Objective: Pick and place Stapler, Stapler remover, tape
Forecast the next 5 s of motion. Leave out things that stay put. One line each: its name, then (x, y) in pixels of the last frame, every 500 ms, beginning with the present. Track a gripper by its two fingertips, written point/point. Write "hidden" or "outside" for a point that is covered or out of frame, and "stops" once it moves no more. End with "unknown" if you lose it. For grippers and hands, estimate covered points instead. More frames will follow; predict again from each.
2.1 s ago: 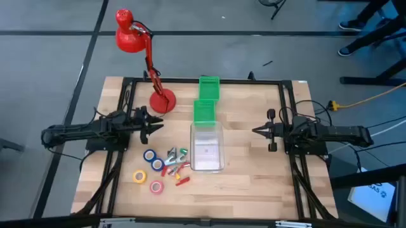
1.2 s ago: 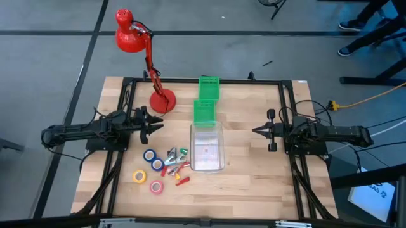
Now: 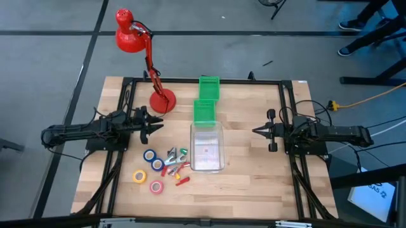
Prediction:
robot's left gripper: (164, 121)/(164, 126) (164, 121)/(164, 126) (164, 121)/(164, 126) (164, 121)/(164, 126) (164, 121)/(164, 125) (164, 130)/(163, 134) (166, 141)/(165, 146) (159, 158)/(159, 163) (155, 171)/(155, 176) (159, 168)/(160, 173) (160, 165)/(161, 171)

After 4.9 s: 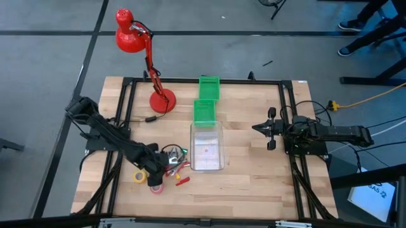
blue tape roll: hidden hidden (180, 166) (194, 142) (196, 106) (211, 101) (210, 103) (209, 105) (214, 136) (211, 134) hidden
robot's left gripper: (160, 165)/(161, 171) (162, 168)/(162, 170) (178, 172)/(178, 174) (198, 145)/(198, 147) (202, 108)/(203, 110) (216, 105)/(217, 106) (213, 106)/(213, 107) (213, 111)/(214, 112) (215, 139)/(215, 141) (212, 138)/(212, 140) (209, 144)/(209, 146)

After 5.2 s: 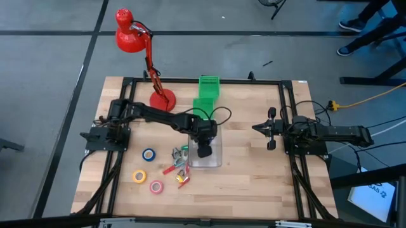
robot's left gripper: (208, 142)/(208, 145) (208, 142)/(208, 144) (210, 141)/(209, 143) (205, 145)/(205, 148) (204, 147)/(204, 153) (208, 140)/(208, 147) (203, 145)/(202, 152) (196, 155)/(195, 163) (176, 170)/(173, 176) (156, 184)/(152, 188) (157, 195)/(153, 200)

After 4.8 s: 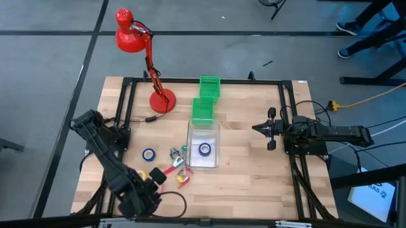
pink tape roll: (156, 187) hidden hidden hidden hidden hidden hidden hidden (207, 148) hidden hidden
robot's left gripper: (153, 193)/(149, 198) (158, 192)/(155, 197) (156, 191)/(154, 196) (157, 191)/(156, 196) (157, 191)/(156, 194) (161, 197)/(160, 199) (174, 191)/(173, 193) (190, 177)/(189, 180) (205, 157)/(205, 159) (213, 146)/(213, 148) (208, 149)/(209, 150)

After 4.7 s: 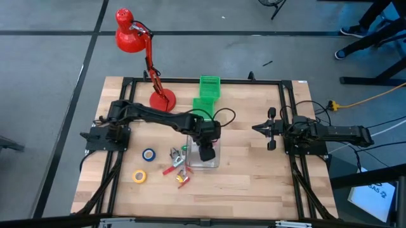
robot's left gripper: (210, 147)/(211, 149) (208, 151)/(208, 152) (207, 151)/(208, 154) (206, 150)/(207, 155) (207, 148)/(208, 153) (200, 133)/(200, 137) (172, 135)/(175, 139) (156, 148)/(159, 152) (147, 167)/(150, 169) (141, 181)/(144, 184) (137, 179)/(144, 184)

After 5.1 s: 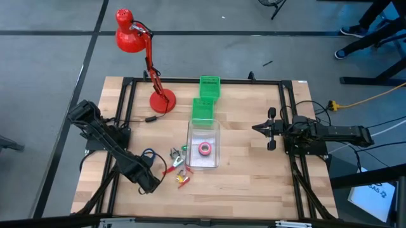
yellow tape roll: hidden hidden hidden hidden hidden hidden (198, 134) (206, 134) (211, 135) hidden hidden
robot's left gripper: (137, 179)/(144, 183) (140, 180)/(143, 183) (143, 184)/(145, 185) (160, 187)/(161, 188) (170, 167)/(171, 168) (185, 147)/(186, 148) (200, 136)/(200, 138) (204, 145)/(205, 146) (208, 147)/(208, 148) (207, 147)/(208, 149) (206, 151)/(206, 153)

